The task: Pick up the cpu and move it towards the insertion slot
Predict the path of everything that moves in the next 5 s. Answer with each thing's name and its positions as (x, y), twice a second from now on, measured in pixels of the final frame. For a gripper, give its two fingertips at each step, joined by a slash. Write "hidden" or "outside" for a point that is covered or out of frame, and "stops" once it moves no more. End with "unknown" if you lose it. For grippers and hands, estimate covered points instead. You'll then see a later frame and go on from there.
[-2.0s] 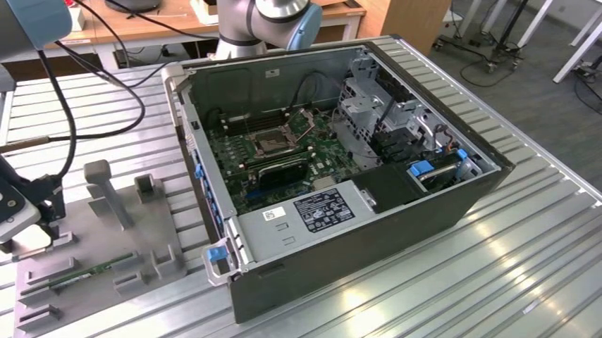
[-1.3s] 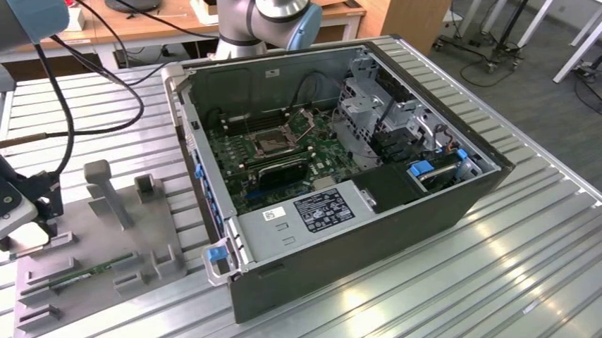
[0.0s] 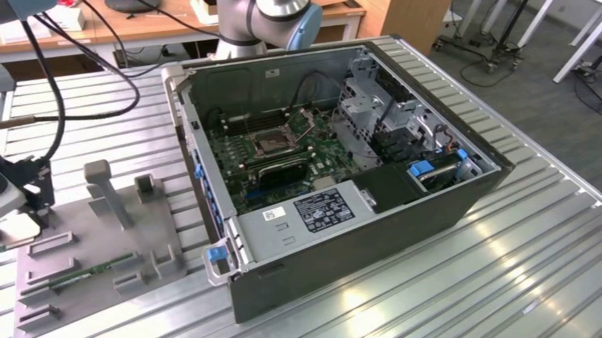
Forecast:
silver square CPU: (18, 229) (14, 226) (11, 223) (9, 222) (8, 221) (7, 220) (5, 218) (3, 216) (1, 212) (0, 208) (0, 204)
gripper: (98, 265)/(61, 278) (96, 263)/(59, 275) (95, 261)/(57, 274) (93, 259)/(55, 272) (93, 258)/(55, 271) (93, 258)/(55, 271) (92, 257)/(54, 270) (91, 255)/(52, 268) (88, 252)/(49, 266) (86, 249)/(46, 263) (84, 246)/(43, 260)

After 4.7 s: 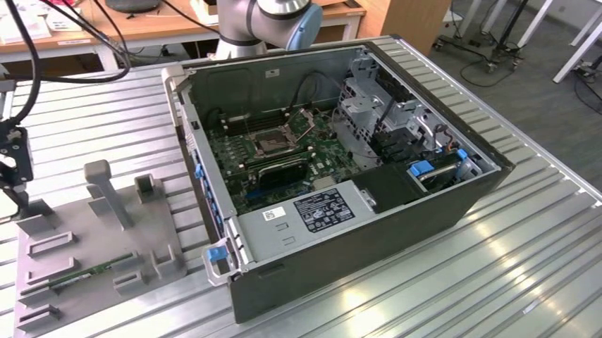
gripper: (85, 248)/(45, 261) (83, 245)/(42, 258) (81, 242)/(39, 255) (78, 238)/(35, 251) (75, 234)/(31, 247) (71, 229)/(27, 243) (68, 225)/(23, 238) stops

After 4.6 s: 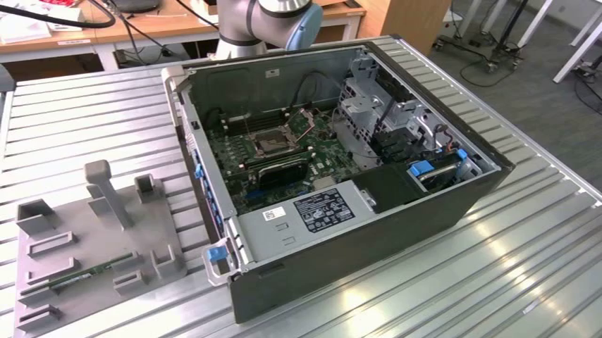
silver square CPU: hidden hidden hidden hidden hidden hidden hidden hidden (4, 161) (9, 161) (17, 160)
gripper: (66, 221)/(20, 234) (67, 221)/(21, 234) (69, 220)/(23, 234) (73, 219)/(27, 233) (77, 218)/(31, 231) (81, 217)/(37, 230) (86, 215)/(42, 228) (92, 214)/(48, 227) (98, 212)/(55, 225) (104, 210)/(62, 223) (110, 209)/(68, 221)

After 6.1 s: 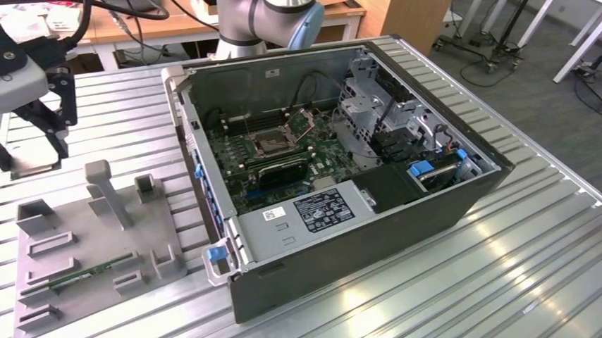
silver square CPU: (35, 157) (44, 155) (46, 155) (48, 155) (49, 154) (57, 152) (65, 150) (74, 149) (84, 147) (95, 145) (104, 143)
gripper: (127, 204)/(86, 216) (134, 202)/(95, 214) (136, 201)/(97, 213) (136, 201)/(97, 213) (137, 201)/(98, 213) (142, 200)/(103, 211) (149, 198)/(111, 209) (157, 196)/(120, 207) (166, 193)/(129, 204) (174, 191)/(138, 201) (181, 189)/(146, 199)

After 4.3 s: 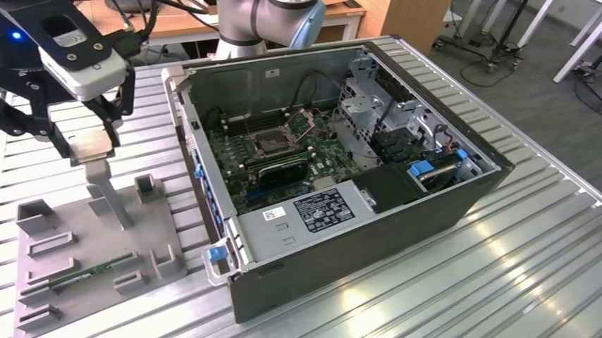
silver square CPU: (91, 146) (101, 144) (110, 142) (120, 140) (130, 138) (139, 136) (150, 134) (160, 132) (171, 130) (181, 127) (191, 125)
gripper: (171, 192)/(134, 202) (179, 190)/(143, 200) (186, 188)/(150, 198) (194, 185)/(159, 196) (202, 183)/(168, 193) (210, 181)/(177, 191) (218, 178)/(186, 188) (227, 176)/(195, 185) (236, 173)/(205, 183) (245, 171)/(215, 180) (253, 169)/(223, 177)

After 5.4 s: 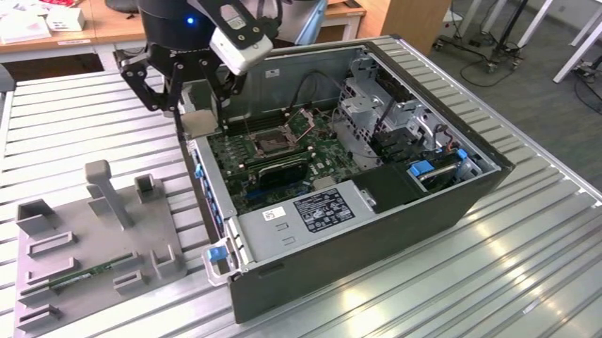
silver square CPU: (199, 124) (210, 122) (219, 120) (229, 118) (238, 115) (247, 114) (256, 112) (262, 111) (267, 110) (271, 109) (276, 108)
gripper: (260, 167)/(231, 175) (268, 165)/(239, 173) (276, 162)/(248, 171) (283, 160)/(256, 168) (291, 158)/(264, 166) (299, 156)/(272, 164) (306, 154)/(280, 162) (313, 152)/(288, 159) (320, 150)/(295, 157) stops

